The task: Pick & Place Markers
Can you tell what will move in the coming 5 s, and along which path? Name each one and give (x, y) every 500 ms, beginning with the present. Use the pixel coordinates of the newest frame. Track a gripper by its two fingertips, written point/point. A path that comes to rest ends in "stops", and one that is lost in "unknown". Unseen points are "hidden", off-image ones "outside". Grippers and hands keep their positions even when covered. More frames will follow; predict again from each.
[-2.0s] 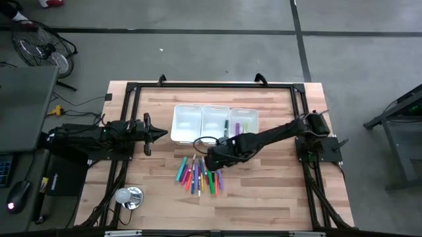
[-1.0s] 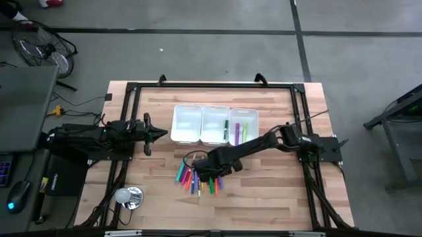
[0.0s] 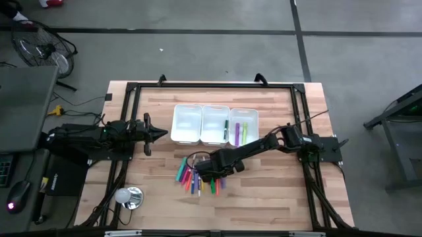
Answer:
lavender marker: (222, 178) (223, 178) (223, 178) (229, 163) (236, 147) (243, 132) (245, 131) (245, 131) (245, 131) (249, 130) (249, 130)
lime marker: (245, 134) (245, 134) (245, 134) (245, 134) (245, 134) (245, 134) (245, 134) (246, 134) (249, 134) (253, 134) (253, 134)
robot's right gripper: (223, 177)/(227, 176) (224, 177)/(226, 176) (223, 176)/(225, 176) (220, 170)/(221, 170) (231, 151)/(233, 151) (243, 127)/(245, 126) (244, 127)/(246, 127) (238, 126)/(240, 126) (237, 127)/(242, 126) (233, 126)/(238, 124) (239, 130)/(244, 128)

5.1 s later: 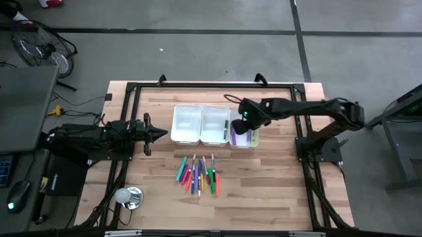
robot's right gripper: (239, 130)/(244, 128) (235, 145)/(240, 144) (226, 155)/(231, 155) (220, 180)/(226, 179) (216, 185)/(221, 185) (216, 185)/(221, 185) (216, 184)/(221, 183) (216, 189)/(220, 188) (226, 191)/(231, 190) (227, 192)/(230, 189) (225, 190)/(227, 188)

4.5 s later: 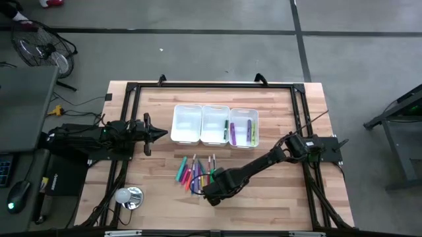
robot's left gripper: (168, 132)/(168, 132) (168, 132)/(168, 132) (168, 132)/(168, 132) (168, 132)/(168, 132) (168, 132)/(168, 132) (168, 133)/(168, 133) (168, 134)/(167, 136) (172, 133)/(170, 137) (176, 131)/(175, 135) (179, 128)/(178, 132) (181, 129)/(180, 133)
robot's right gripper: (227, 192)/(230, 189) (225, 190)/(227, 188) (225, 191)/(226, 191) (226, 193)/(227, 193) (226, 194)/(227, 194) (226, 194)/(226, 193) (215, 177)/(215, 177) (194, 161)/(195, 161) (183, 141)/(183, 141) (180, 138)/(181, 138) (181, 137)/(181, 137)

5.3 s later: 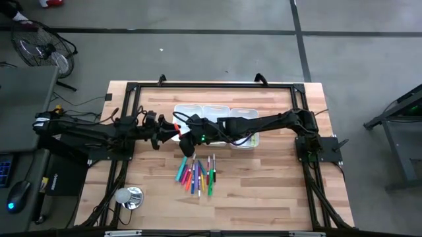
orange-red marker: (179, 132) (179, 132) (179, 133) (180, 130) (177, 125) (177, 123) (183, 126) (187, 130) stops
robot's left gripper: (182, 128)/(181, 132) (183, 130)/(183, 131) (183, 130)/(183, 131) (183, 125)/(183, 126) (181, 121)/(182, 122) (181, 118)/(182, 119) (181, 122)/(184, 122) (185, 117)/(188, 118) (186, 132)/(186, 135) (174, 142)/(174, 146) (160, 137)/(158, 141)
robot's right gripper: (181, 137)/(181, 137) (181, 138)/(181, 138) (182, 141)/(183, 139) (208, 137)/(213, 132) (226, 147)/(231, 143) (234, 159)/(238, 155) (235, 165)/(239, 161) (235, 166)/(239, 162) (223, 167)/(229, 164) (210, 161)/(215, 158) (202, 163)/(207, 162)

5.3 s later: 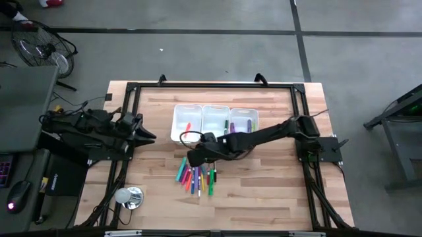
black pen with clear cap: (214, 168) (214, 168) (215, 168) (216, 168) (216, 168) (216, 168) (218, 167) (218, 168) (217, 170) (216, 160) (216, 133)
robot's right gripper: (197, 158)/(202, 157) (205, 164)/(210, 163) (212, 164)/(217, 163) (214, 167)/(219, 167) (218, 171)/(222, 170) (218, 171)/(222, 170) (220, 170)/(220, 170) (219, 170)/(219, 170) (217, 171)/(217, 171) (214, 163)/(214, 163) (213, 130)/(214, 130)

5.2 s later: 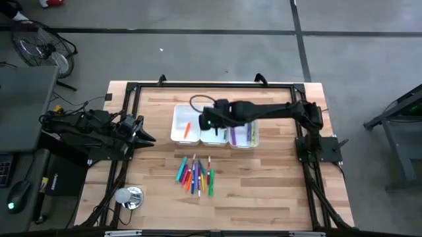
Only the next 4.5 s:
black pen with clear cap: (216, 122) (216, 118) (217, 127) (218, 128) (218, 129) (223, 130) stops
robot's right gripper: (216, 120)/(216, 120) (215, 119)/(215, 119) (217, 125)/(217, 125) (217, 128)/(219, 128) (214, 130)/(219, 130) (210, 135)/(215, 135) (203, 153)/(208, 152) (200, 159)/(205, 159) (204, 173)/(209, 172) (204, 180)/(208, 178)

